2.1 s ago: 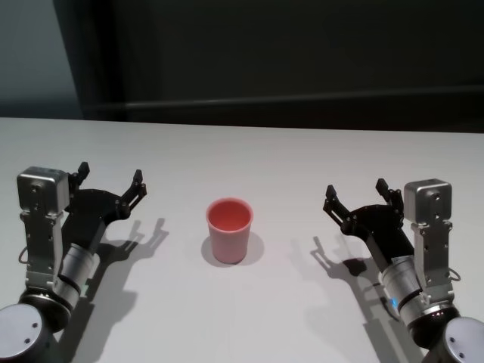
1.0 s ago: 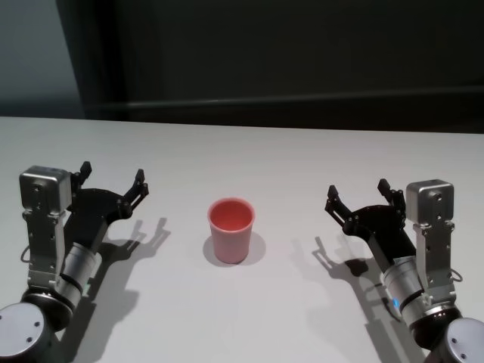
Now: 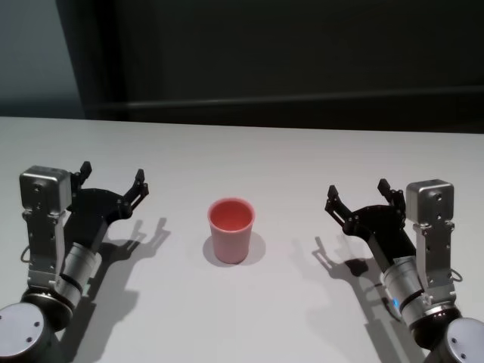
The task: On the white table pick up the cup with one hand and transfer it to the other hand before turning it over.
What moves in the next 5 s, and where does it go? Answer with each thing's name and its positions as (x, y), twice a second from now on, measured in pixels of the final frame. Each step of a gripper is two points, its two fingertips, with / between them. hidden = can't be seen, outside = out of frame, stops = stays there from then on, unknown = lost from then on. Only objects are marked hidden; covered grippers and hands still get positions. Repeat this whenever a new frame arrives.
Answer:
robot's left gripper: (89, 166)/(138, 173) (89, 166)/(138, 173) (89, 166)/(138, 173) (89, 166)/(138, 173) (89, 166)/(138, 173) (87, 158)/(136, 168) (83, 134)/(131, 156) (82, 100)/(124, 137) (94, 60)/(125, 110) (125, 50)/(139, 110) (162, 82)/(156, 141)

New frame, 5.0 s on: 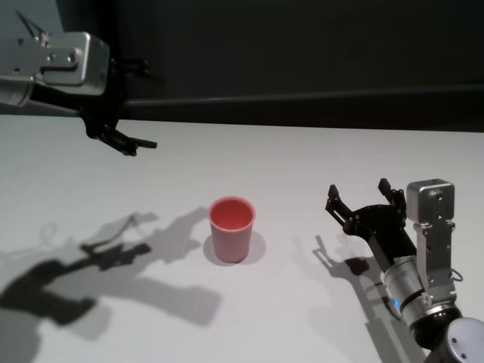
robot's left gripper: (162, 82)/(156, 141) (188, 121)/(169, 175) (203, 143)/(175, 192) (212, 159)/(180, 204) (220, 175)/(185, 217) (222, 191)/(185, 230) (224, 196)/(186, 234) (228, 197)/(191, 234) (232, 204)/(193, 240) (231, 209)/(191, 241) (233, 212)/(193, 243)

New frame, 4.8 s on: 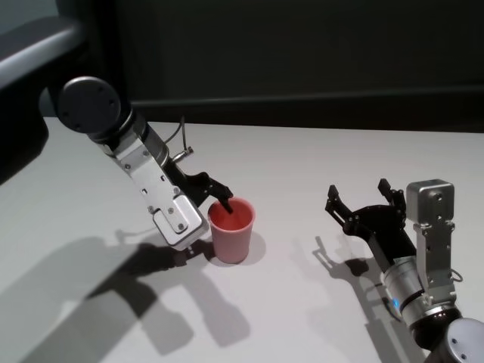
pink cup: (230, 230) (230, 230) (230, 230) (230, 230) (230, 230) (231, 229) (233, 228) (236, 213) (240, 194) (247, 151) (252, 103)
robot's left gripper: (231, 211)/(191, 242) (237, 216)/(196, 247) (238, 222)/(197, 251) (237, 223)/(196, 251) (237, 225)/(203, 249) (230, 231)/(208, 246) (223, 236)/(215, 242) (225, 236)/(222, 238) (231, 217)/(228, 220) (238, 172)/(237, 176) (246, 123)/(245, 127)

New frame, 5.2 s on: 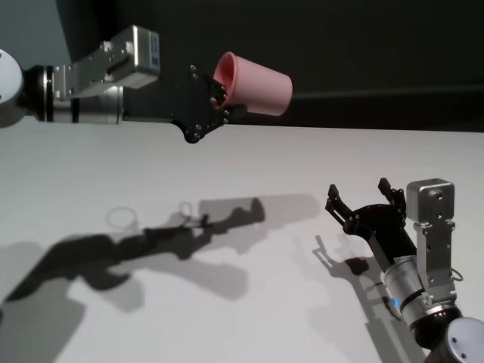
pink cup: (252, 86) (256, 55) (263, 58) (270, 60) (276, 57) (279, 50) stops
robot's left gripper: (247, 105)/(248, 110) (252, 79)/(254, 83) (263, 80)/(264, 83) (269, 81)/(270, 85) (272, 74)/(273, 77) (274, 65)/(275, 69) stops
robot's right gripper: (332, 186)/(380, 181) (332, 186)/(380, 181) (332, 186)/(380, 181) (332, 186)/(380, 181) (332, 186)/(380, 181) (332, 186)/(380, 181) (332, 186)/(380, 181) (332, 183)/(379, 179) (337, 148)/(383, 149) (350, 104)/(392, 113) (362, 83)/(395, 100)

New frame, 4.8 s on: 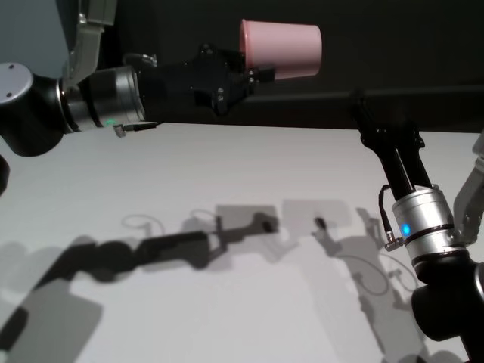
robot's right gripper: (357, 90)/(394, 103) (370, 76)/(396, 98) (377, 66)/(390, 93) (374, 54)/(379, 81) (371, 41)/(370, 67) (356, 37)/(352, 63) (338, 35)/(332, 60) (329, 31)/(321, 57) (320, 27)/(312, 53) (313, 26)/(305, 53) (312, 27)/(304, 54)

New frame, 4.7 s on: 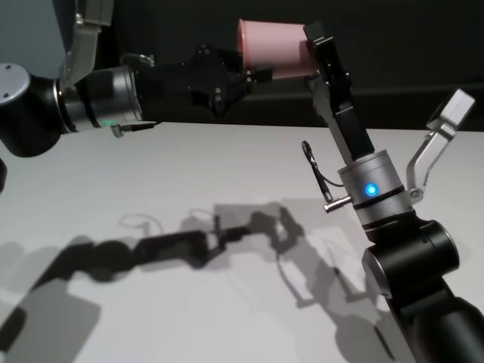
robot's left gripper: (274, 68)/(275, 71) (274, 68)/(275, 71) (274, 68)/(275, 71) (274, 68)/(275, 71) (274, 68)/(275, 71) (274, 68)/(275, 71) (274, 67)/(275, 71) (275, 62)/(280, 75) (272, 55)/(282, 83) (243, 52)/(262, 91) (184, 65)/(213, 101)

